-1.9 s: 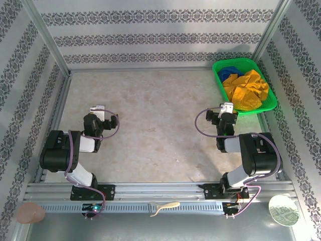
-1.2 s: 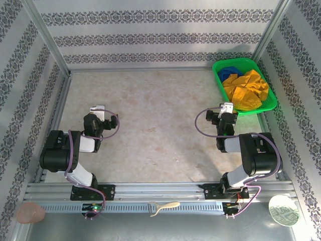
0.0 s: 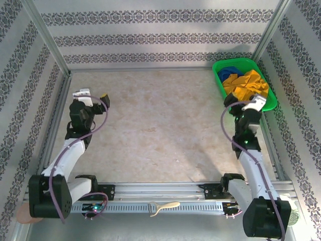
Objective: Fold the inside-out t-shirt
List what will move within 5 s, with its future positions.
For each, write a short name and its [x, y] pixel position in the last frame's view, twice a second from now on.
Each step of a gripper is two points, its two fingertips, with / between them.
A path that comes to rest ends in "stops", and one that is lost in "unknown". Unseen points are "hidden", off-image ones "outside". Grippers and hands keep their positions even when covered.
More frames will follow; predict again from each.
orange t-shirt: [245, 90] [245, 91] [245, 91] [244, 91] [220, 73] [174, 88] [159, 115] [160, 115] [165, 117] [170, 119] [173, 119]
robot's left gripper: [86, 96]/[105, 95] [109, 101]/[126, 101] [130, 108]/[147, 110] [132, 106]/[148, 109] [129, 106]/[146, 108] [120, 104]/[138, 104] [122, 112]/[139, 111] [113, 117]/[130, 113] [110, 120]/[127, 114] [117, 123]/[134, 120] [127, 124]/[143, 121]
robot's right gripper: [233, 94]/[250, 102] [233, 71]/[245, 83] [239, 76]/[250, 88] [236, 88]/[236, 89] [228, 48]/[229, 49] [175, 69]/[181, 72] [179, 106]/[188, 108] [143, 107]/[154, 106] [159, 106]/[159, 106] [197, 132]/[197, 132] [211, 136]/[211, 136]

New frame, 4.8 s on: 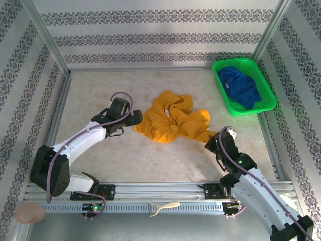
orange t-shirt: [173, 119] [173, 119] [174, 118] [170, 100] [165, 92] [164, 102] [167, 114] [169, 126] [169, 126] [169, 126] [158, 90]
robot's left gripper: [122, 120]/[138, 117] [144, 134]/[160, 134] [153, 135]/[163, 134] [130, 83]/[130, 83] [103, 69]/[103, 69] [91, 52]/[91, 52] [115, 90]/[122, 82] [133, 123]/[144, 117] [134, 117]/[147, 115] [138, 120]/[138, 120] [109, 53]/[109, 53]
robot's right gripper: [211, 140]/[212, 140] [208, 130]/[208, 130] [208, 128]/[208, 128] [216, 89]/[217, 89] [223, 63]/[223, 63] [239, 50]/[239, 50] [208, 94]/[208, 94] [207, 100]/[207, 100] [207, 100]/[207, 100] [207, 100]/[207, 100] [214, 58]/[214, 58]

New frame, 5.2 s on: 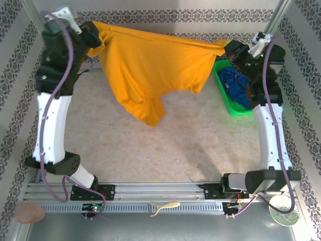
orange t-shirt: [152, 67] [157, 82] [156, 85] [155, 89] [155, 100] [156, 111] [156, 113] [156, 113] [158, 118] stops
robot's left gripper: [92, 25]/[92, 25] [70, 31]/[70, 31] [103, 29]/[103, 29] [96, 17]/[96, 17] [113, 95]/[113, 95] [110, 122]/[114, 119] [100, 110]/[108, 102] [116, 130]/[124, 122] [120, 105]/[127, 97] [119, 90]/[130, 82] [136, 130]/[146, 121]
robot's right gripper: [226, 43]/[226, 43] [247, 45]/[247, 45] [218, 45]/[218, 45] [223, 2]/[223, 3] [191, 114]/[191, 114] [185, 146]/[188, 147] [194, 117]/[200, 121] [184, 106]/[187, 108] [180, 134]/[181, 136] [185, 103]/[188, 107] [190, 108]/[194, 111]

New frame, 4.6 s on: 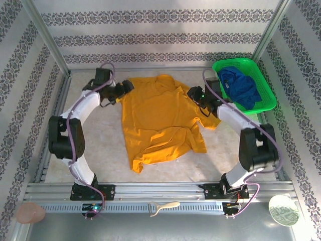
robot's left gripper: [122, 98]/[133, 89] [136, 131]/[146, 121] [112, 123]/[123, 113] [129, 149]/[144, 144] [122, 149]/[134, 140] [113, 129]/[128, 124] [141, 148]/[158, 156] [162, 155]/[175, 169] [168, 161]/[175, 169] [174, 166]/[174, 166] [179, 153]/[179, 153]
robot's right gripper: [189, 93]/[193, 97] [191, 108]/[194, 112] [190, 98]/[193, 101] [188, 121]/[192, 125] [195, 142]/[197, 146] [193, 134]/[197, 139] [193, 142]/[202, 150] [199, 136]/[207, 147] [200, 136]/[206, 148] [200, 135]/[206, 148] [194, 140]/[198, 150]

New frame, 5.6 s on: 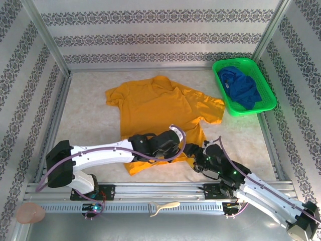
robot's left gripper: [176, 148]/[176, 148] [173, 148]/[173, 148] [173, 148]/[173, 148] [170, 149]/[173, 151] [164, 147]/[175, 160] [168, 139]/[168, 139] [172, 120]/[172, 120] [172, 120]/[172, 120] [173, 116]/[173, 116] [176, 116]/[176, 116] [178, 124]/[178, 124]
robot's right gripper: [181, 149]/[186, 159] [182, 140]/[186, 151] [179, 140]/[181, 152] [176, 137]/[176, 137] [178, 131]/[178, 132] [180, 129]/[179, 133] [172, 147]/[173, 147] [158, 138]/[158, 138] [160, 141]/[160, 141] [165, 135]/[165, 135] [171, 124]/[171, 124]

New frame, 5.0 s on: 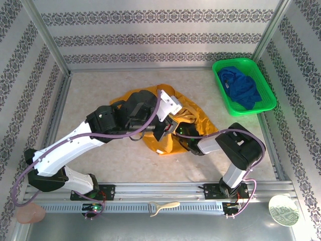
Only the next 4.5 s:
orange t-shirt: [167, 118] [167, 123] [171, 123] [178, 118] [182, 118] [185, 119] [184, 118] [182, 117] [170, 115] [159, 115]
robot's left gripper: [178, 124]/[178, 124] [185, 117]/[185, 117] [221, 142]/[221, 142] [232, 143]/[232, 143] [232, 143]/[232, 143] [231, 137]/[231, 137] [231, 132]/[231, 132] [239, 135]/[239, 135] [146, 78]/[146, 78] [121, 85]/[121, 85]
robot's right gripper: [170, 124]/[171, 124] [154, 125]/[155, 125] [159, 110]/[166, 114] [162, 103]/[173, 109] [168, 106]/[181, 111] [171, 113]/[177, 116] [160, 107]/[160, 108] [142, 92]/[142, 92] [149, 116]/[149, 116] [153, 116]/[153, 116]

